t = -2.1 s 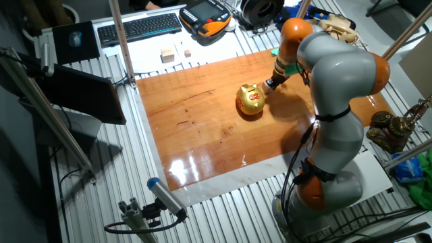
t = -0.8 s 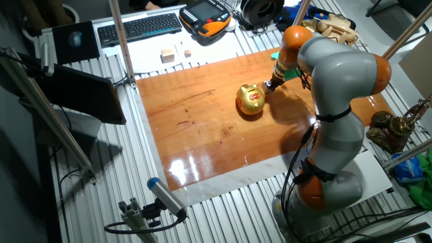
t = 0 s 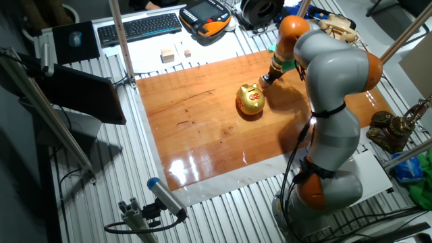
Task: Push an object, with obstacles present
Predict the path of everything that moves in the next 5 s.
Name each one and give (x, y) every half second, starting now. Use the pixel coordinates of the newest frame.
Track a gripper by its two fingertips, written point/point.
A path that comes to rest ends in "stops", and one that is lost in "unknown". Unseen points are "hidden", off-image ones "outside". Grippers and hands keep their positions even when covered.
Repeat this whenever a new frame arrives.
gripper: (268, 84)/(268, 84) (266, 82)/(266, 82) (266, 81)/(266, 81) (266, 83)/(266, 83) (265, 81)/(265, 81) (269, 79)/(269, 79) (272, 75)/(272, 75) (271, 74)/(271, 74) (269, 75)/(269, 75) (267, 77)/(267, 77) (265, 78)/(265, 78)

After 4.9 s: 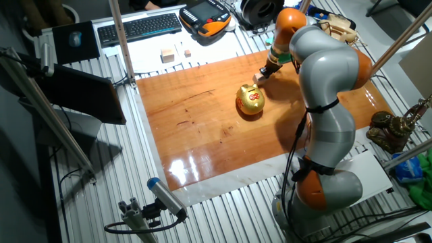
small wooden cube: (259, 78) (257, 79) (254, 79) (252, 79) (251, 80) (249, 80) (246, 81) (244, 81) (243, 82) stops
gripper: (265, 78)/(265, 78) (263, 80)/(263, 80) (260, 79)/(260, 79) (259, 79)/(259, 79) (257, 79)/(257, 79) (255, 79)/(255, 79) (252, 79)/(252, 79) (251, 80)/(251, 80) (248, 81)/(248, 81) stops

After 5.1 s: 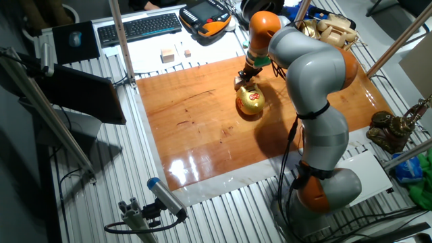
small wooden cube: (240, 83) (240, 83) (240, 83) (240, 83) (240, 83) (238, 83) (236, 84) (233, 85) (231, 86) (228, 87) (226, 88)
gripper: (246, 81)/(246, 81) (246, 81)/(246, 81) (247, 79)/(247, 79) (247, 79)/(247, 79) (247, 79)/(247, 79) (245, 80)/(245, 80) (241, 81)/(241, 81) (239, 81)/(239, 81) (237, 82)/(237, 82) (235, 83)/(235, 83) (233, 84)/(233, 84)

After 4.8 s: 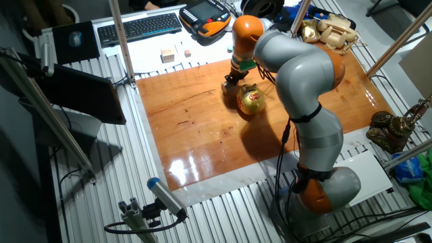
gripper: (234, 84)/(234, 84) (232, 85)/(232, 85) (229, 87)/(229, 87) (227, 87)/(227, 87) (226, 88)/(226, 88) (226, 79)/(226, 79) (222, 80)/(222, 80) (220, 80)/(220, 80) (217, 81)/(217, 81) (216, 83)/(216, 83) (218, 84)/(218, 84)

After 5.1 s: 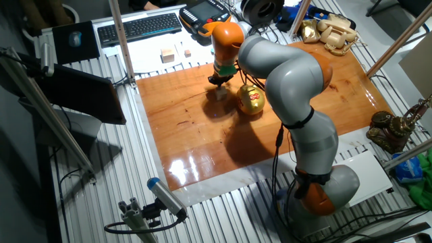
small wooden cube: (221, 94) (221, 95) (223, 97) (223, 99) (223, 100) (223, 102) (224, 104) (225, 106) stops
gripper: (218, 85)/(218, 85) (218, 87)/(218, 87) (220, 89)/(220, 89) (220, 91)/(220, 91) (220, 93)/(220, 93) (221, 95)/(221, 95) (221, 96)/(221, 96) stops

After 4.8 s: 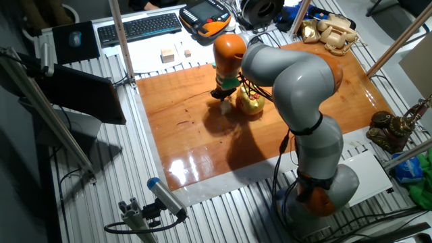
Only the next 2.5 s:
gripper: (222, 99)/(222, 99) (222, 96)/(222, 96) (224, 88)/(224, 88) (228, 81)/(228, 81) (230, 80)/(230, 80) (233, 79)/(233, 79)

